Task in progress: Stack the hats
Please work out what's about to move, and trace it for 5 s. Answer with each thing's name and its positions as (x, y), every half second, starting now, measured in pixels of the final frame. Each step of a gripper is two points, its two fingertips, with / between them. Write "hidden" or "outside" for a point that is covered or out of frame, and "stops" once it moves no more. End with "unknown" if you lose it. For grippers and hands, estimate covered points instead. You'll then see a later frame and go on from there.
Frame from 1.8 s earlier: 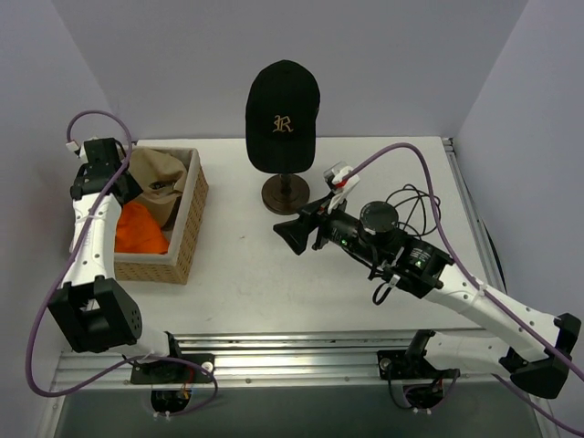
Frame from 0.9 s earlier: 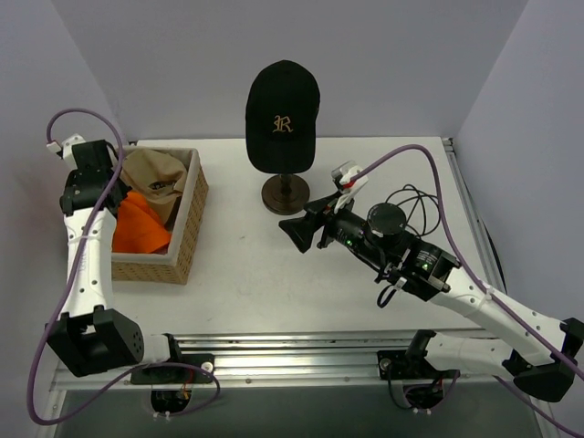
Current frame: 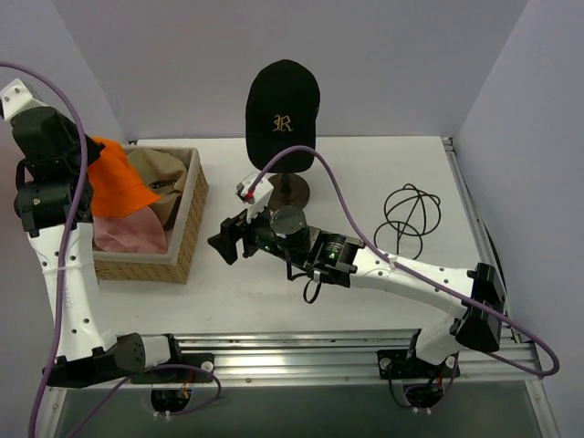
orange bucket hat: (117, 181) (181, 187) (204, 233) (221, 248) (208, 245) (208, 245) (230, 244) (300, 232) (353, 197) (387, 186) (399, 181)
robot's left gripper: (85, 139)/(85, 139) (152, 150)/(152, 150) (195, 190)/(195, 190) (205, 202)/(205, 202) (208, 206)/(208, 206) (208, 205)/(208, 205) (211, 206)/(211, 206) (285, 216)/(285, 216) (342, 167)/(342, 167) (380, 149)/(380, 149) (388, 155)/(388, 155)
robot's right gripper: (210, 239)/(232, 219) (237, 222)/(262, 203) (245, 231)/(269, 203) (228, 247)/(247, 216) (226, 236)/(236, 220) (224, 232)/(236, 215) (246, 224)/(248, 221) (320, 215)/(323, 213) (383, 182)/(387, 182) (423, 163)/(427, 163) (430, 157)/(434, 157)

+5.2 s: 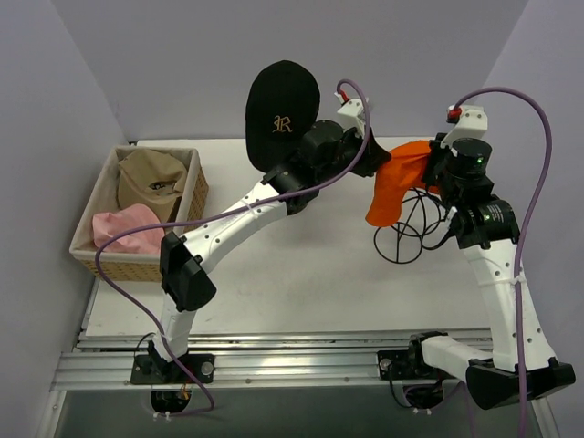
orange bucket hat: (401, 179) (399, 182) (400, 185) (401, 193) (405, 201) (412, 205) (417, 206) (413, 216) stops
robot's left gripper: (388, 154)/(388, 154) (390, 166)/(390, 166) (387, 159)/(387, 159) (389, 165)/(389, 165) (394, 181)/(394, 181) (406, 183)/(406, 183) (388, 178)/(393, 180) (380, 186)/(386, 188) (348, 180)/(371, 188) (294, 194)/(325, 203) (244, 226)/(275, 233)
robot's right gripper: (430, 157)/(434, 158) (431, 176)/(434, 176) (427, 172)/(430, 172) (430, 182)/(434, 182) (435, 197)/(439, 198) (450, 198)/(454, 199) (458, 197)/(475, 206) (449, 195)/(473, 211) (432, 211)/(454, 223) (362, 210)/(392, 211) (375, 220)/(400, 218)

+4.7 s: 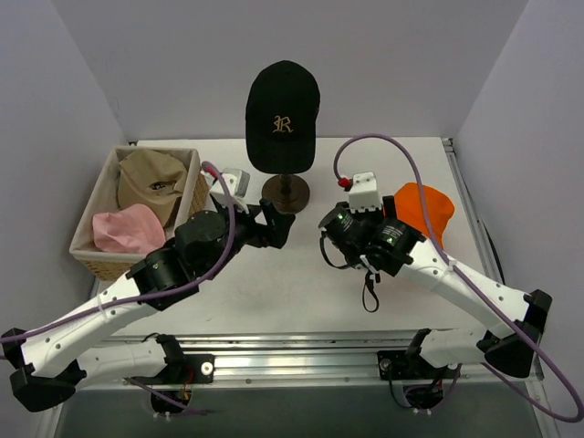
orange bucket hat: (413, 216) (413, 216) (413, 216) (413, 218) (408, 224) (403, 231) (400, 234) stops
robot's left gripper: (262, 207)/(294, 215) (231, 229)/(262, 234) (223, 226)/(254, 230) (221, 227)/(252, 230) (221, 227)/(252, 230) (217, 226)/(248, 229) (217, 227)/(247, 230) (217, 227)/(248, 230) (217, 227)/(248, 229) (233, 218)/(266, 220) (166, 156)/(196, 140)
robot's right gripper: (362, 223)/(389, 220) (385, 218)/(408, 216) (382, 220)/(401, 217) (391, 218)/(395, 218) (371, 241)/(374, 240) (363, 242)/(366, 242) (357, 238)/(368, 238) (380, 211)/(392, 215) (402, 226)/(412, 234) (418, 231)/(427, 239) (422, 217)/(434, 227)

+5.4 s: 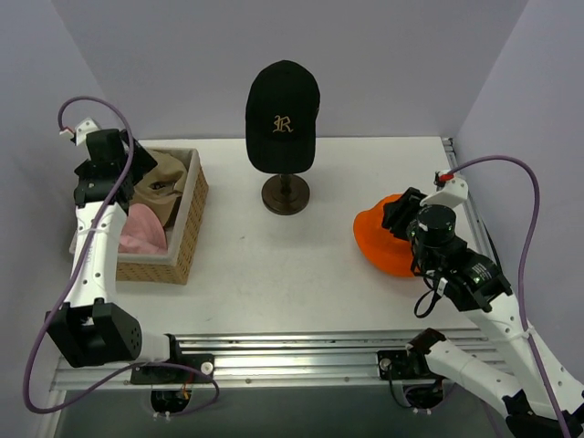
pink bucket hat: (129, 230) (129, 230) (129, 230) (139, 210) (184, 200) (220, 210) (226, 219) (251, 217) (299, 210) (335, 196) (367, 187)
robot's left gripper: (118, 184)/(145, 162) (108, 231)/(128, 206) (107, 245)/(123, 226) (120, 201)/(120, 201) (167, 183)/(167, 183) (195, 199)/(195, 199) (201, 205)/(201, 205) (216, 200)/(216, 200) (268, 194)/(268, 194) (311, 180)/(311, 180) (336, 174)/(336, 174)
robot's right gripper: (387, 205)/(401, 209) (374, 204)/(389, 206) (378, 204)/(393, 206) (367, 209)/(388, 207) (300, 225)/(319, 214) (267, 221)/(286, 215) (254, 214)/(271, 205) (285, 209)/(287, 208) (339, 200)/(341, 199) (365, 172)/(368, 171) (404, 158)/(407, 159)

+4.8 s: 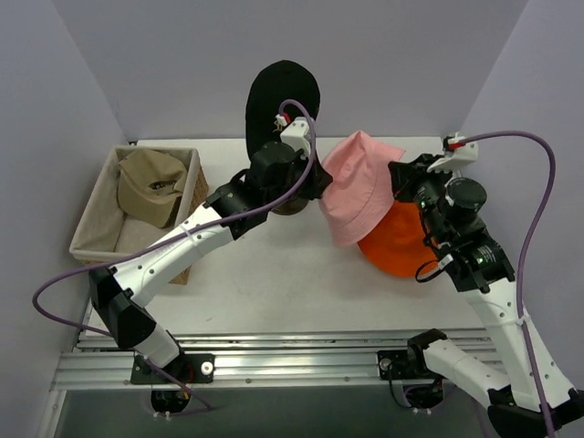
pink bucket hat: (360, 187) (382, 188) (390, 199) (398, 211) (404, 221) (404, 225) stops
robot's left gripper: (331, 177)/(331, 177) (352, 174)/(352, 174) (362, 183)/(362, 183) (370, 193)/(370, 193) (369, 198)/(378, 202) (360, 210)/(373, 216) (346, 203)/(367, 213) (348, 209)/(369, 218) (352, 219)/(371, 226) (349, 221)/(364, 224) (344, 218)/(363, 222)
robot's right gripper: (390, 163)/(393, 163) (424, 171)/(426, 172) (431, 189)/(433, 190) (441, 207)/(443, 208) (443, 229)/(444, 231) (444, 231)/(445, 233) (439, 232)/(440, 234) (435, 236)/(436, 238) stops

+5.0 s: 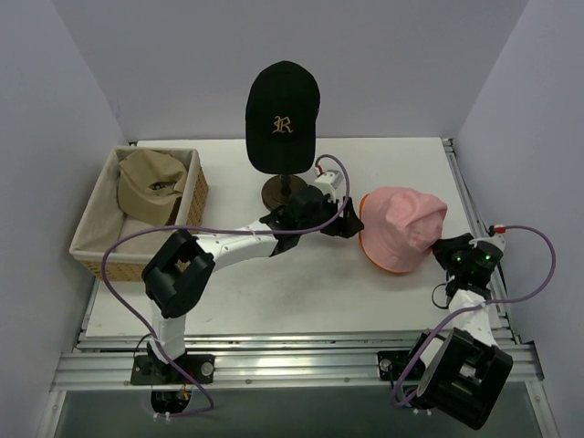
robot's left gripper: (343, 219)/(363, 224) (358, 213)/(373, 218) (361, 211)/(372, 215) (369, 210)/(371, 211) (368, 210)/(368, 210) (366, 209)/(366, 209) (346, 211)/(357, 212) (339, 226)/(353, 228) (344, 234)/(359, 238) (351, 244)/(368, 252) (297, 155)/(324, 161)
robot's right gripper: (434, 240)/(435, 242) (434, 239)/(435, 240) (434, 238)/(436, 240) (434, 238)/(436, 239) (436, 234)/(438, 236) (435, 231)/(438, 234) (445, 214)/(456, 224) (440, 230)/(447, 239) (445, 222)/(457, 236) (454, 223)/(470, 243) (465, 171)/(485, 190)

